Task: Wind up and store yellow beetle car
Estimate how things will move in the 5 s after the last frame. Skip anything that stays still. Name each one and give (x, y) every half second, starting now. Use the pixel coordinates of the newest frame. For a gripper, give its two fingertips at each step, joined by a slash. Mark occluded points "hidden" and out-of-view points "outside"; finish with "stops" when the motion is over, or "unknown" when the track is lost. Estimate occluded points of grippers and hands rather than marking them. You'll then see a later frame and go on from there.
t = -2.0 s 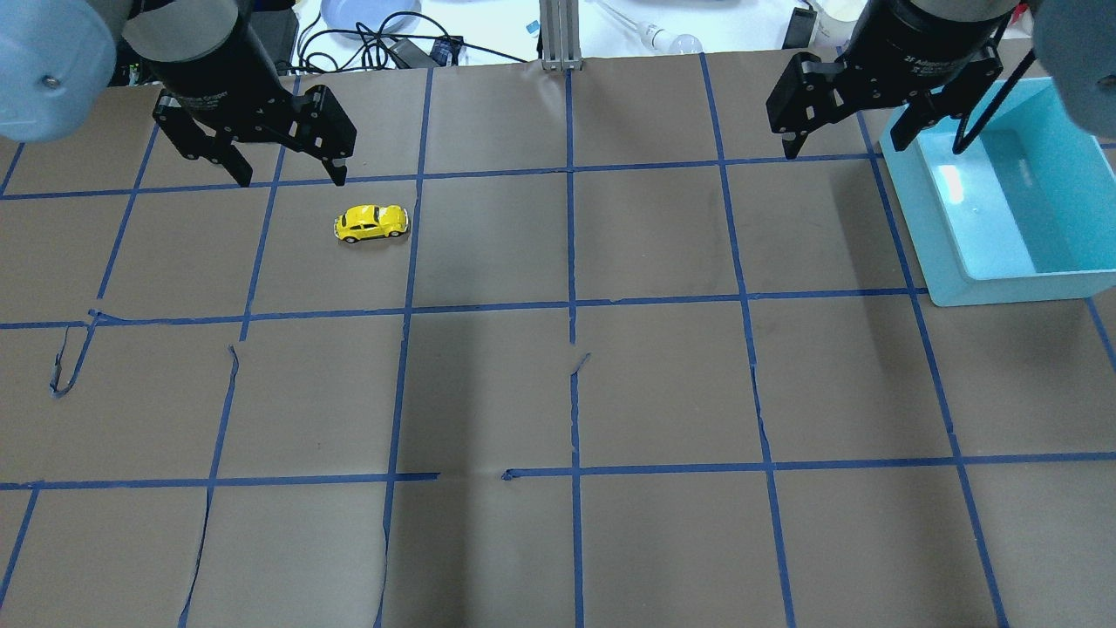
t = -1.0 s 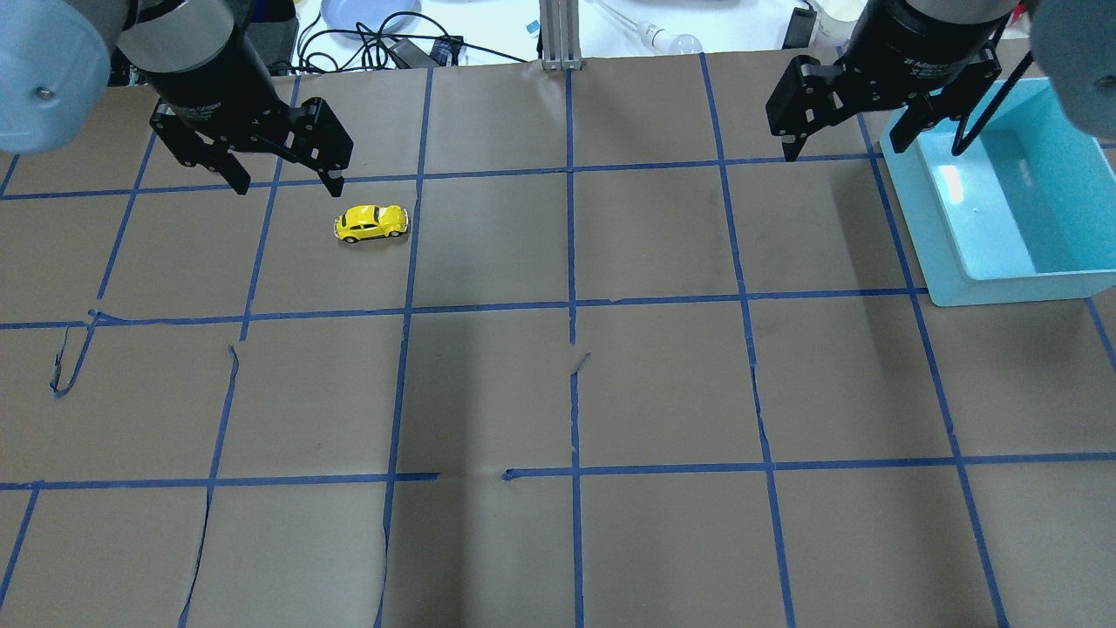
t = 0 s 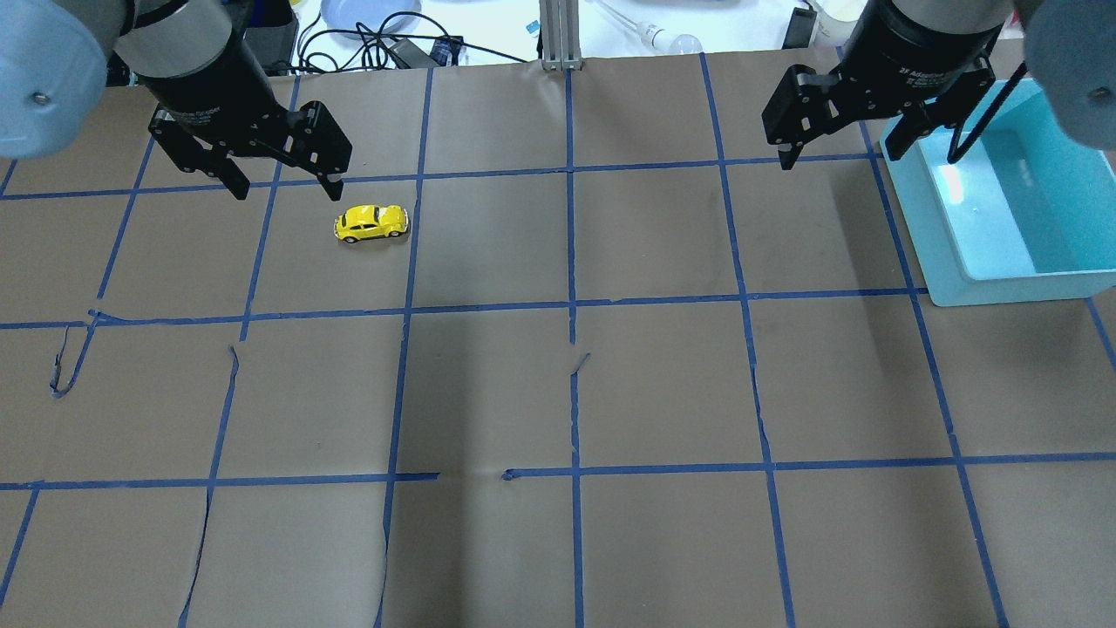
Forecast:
robot's left gripper: (250, 194)/(335, 193) (250, 195)/(335, 194) (250, 196)/(335, 194) (258, 177)/(341, 165) (236, 186)/(309, 148) (273, 230)/(321, 176) (324, 234)/(353, 180) (348, 233)/(365, 181) (354, 234)/(367, 184) (353, 241)/(366, 193) (357, 240)/(367, 194)

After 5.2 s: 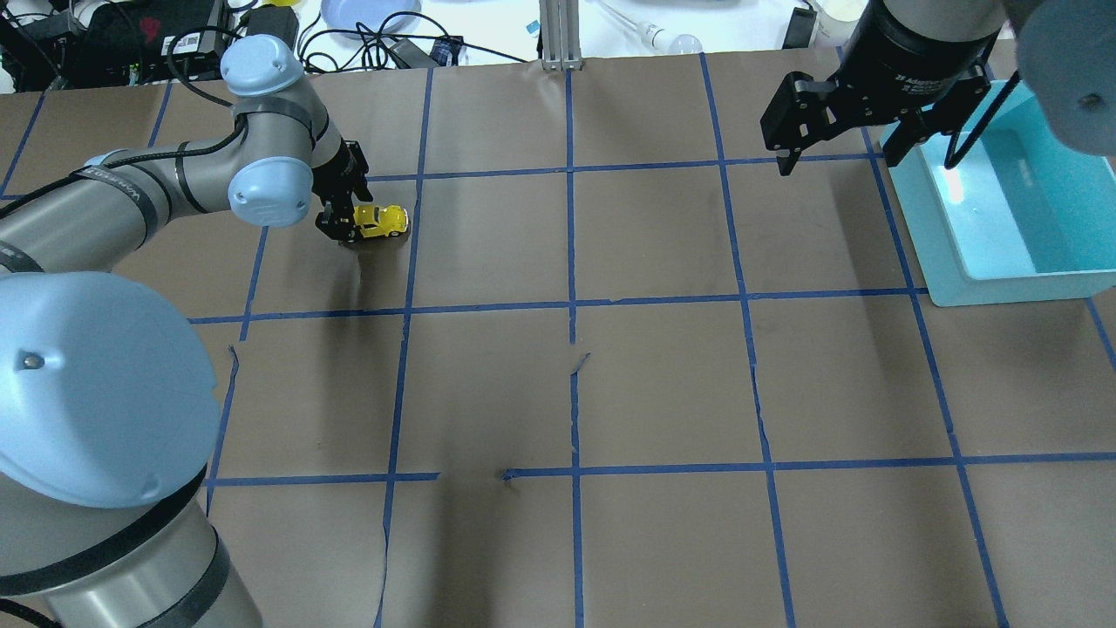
yellow toy beetle car: (371, 223) (396, 224) (421, 225) (437, 228) (435, 232) (421, 233) (402, 233) (365, 234) (325, 235) (305, 237) (293, 239)
robot's left gripper: (361, 235)/(369, 202) (372, 222)/(377, 198) (409, 221)/(415, 196) (427, 238)/(433, 215) (424, 241)/(431, 218) (412, 242)/(419, 219) (382, 241)/(390, 218) (346, 242)/(354, 219) (315, 245)/(324, 223) (280, 248)/(291, 225) (259, 254)/(270, 231)

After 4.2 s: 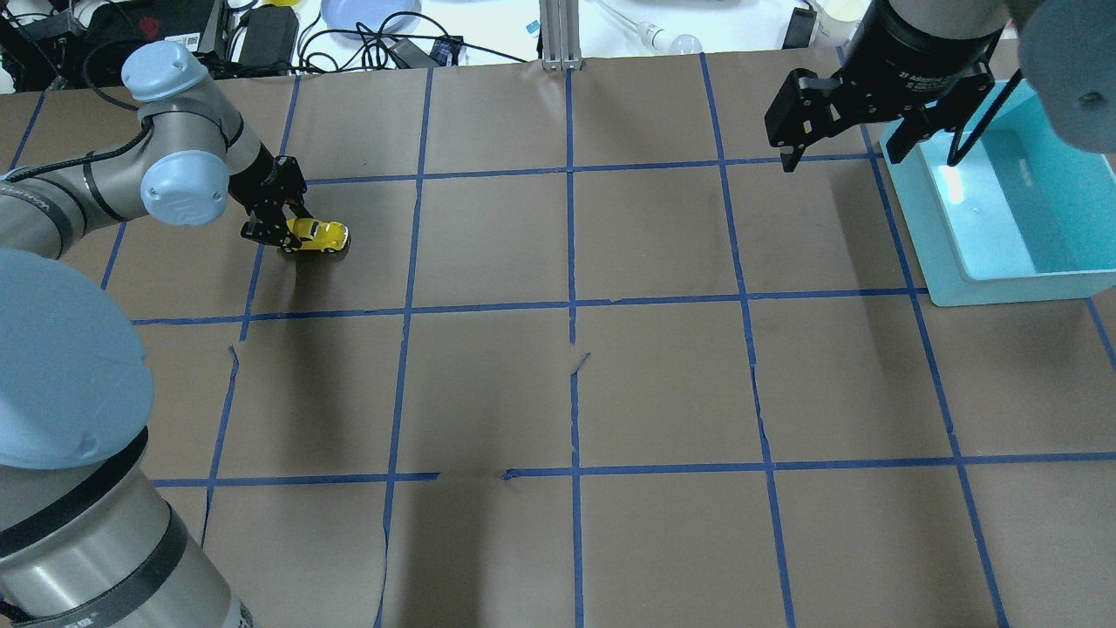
yellow toy beetle car: (312, 235) (300, 238) (288, 240) (284, 242) (377, 244) (474, 246) (505, 246) (518, 246) stops
robot's left gripper: (302, 245)/(311, 223) (271, 250)/(281, 227) (251, 255)/(261, 232) (234, 249)/(250, 208) (238, 229)/(261, 179) (240, 210)/(275, 160) (218, 197)/(264, 147) (172, 174)/(242, 135) (148, 156)/(232, 131) (161, 181)/(247, 161) (161, 193)/(250, 179)
robot's right gripper: (790, 162)/(888, 155) (790, 162)/(888, 155) (790, 162)/(888, 154) (791, 162)/(888, 154) (791, 162)/(889, 154) (792, 161)/(889, 154) (792, 161)/(890, 154) (790, 160)/(889, 152) (698, 194)/(785, 180) (545, 203)/(602, 169) (519, 233)/(536, 179)

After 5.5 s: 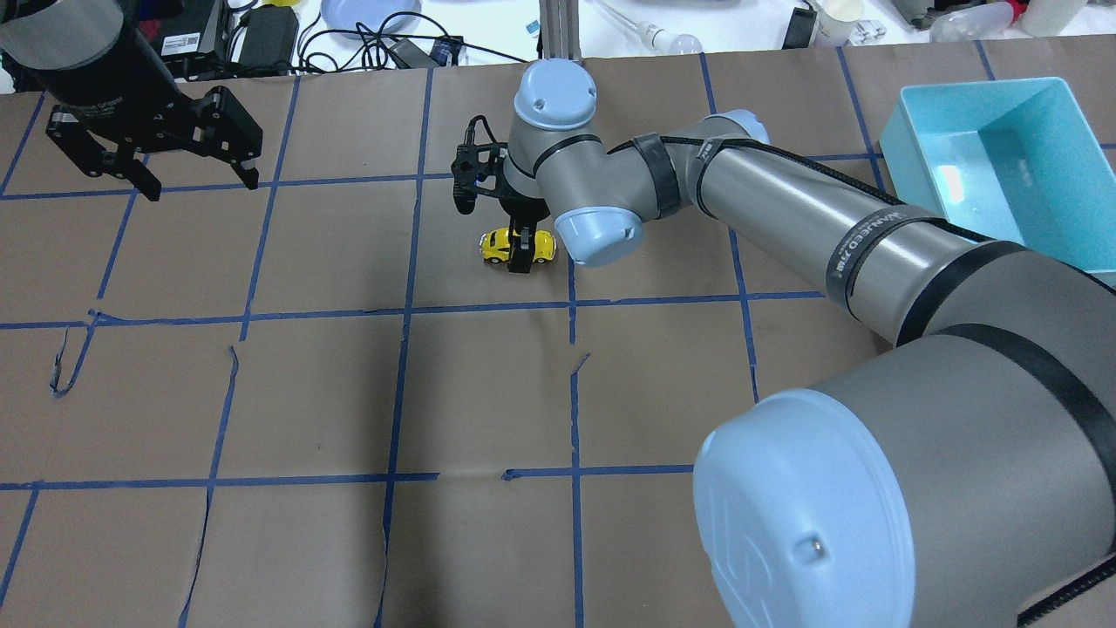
yellow toy beetle car: (518, 246) (518, 246) (518, 248) (565, 210) (837, 121) (996, 129) (1047, 167) (1027, 179) (1006, 188) (986, 197) (975, 202)
robot's left gripper: (163, 195)/(252, 183) (180, 195)/(270, 186) (182, 190)/(272, 181) (181, 187)/(272, 178) (195, 190)/(284, 181) (227, 187)/(315, 179) (232, 191)/(320, 187) (228, 194)/(317, 189) (228, 195)/(317, 190) (228, 196)/(317, 191) (236, 207)/(323, 202)
robot's right gripper: (515, 263)/(518, 210) (518, 270)/(521, 224) (522, 250)/(524, 225) (616, 184)/(624, 158) (847, 124)/(856, 99) (1018, 141)/(1026, 116) (1060, 172)/(1067, 148) (1036, 183)/(1037, 158) (1000, 196)/(998, 171) (996, 196)/(994, 151) (960, 152)/(977, 99)

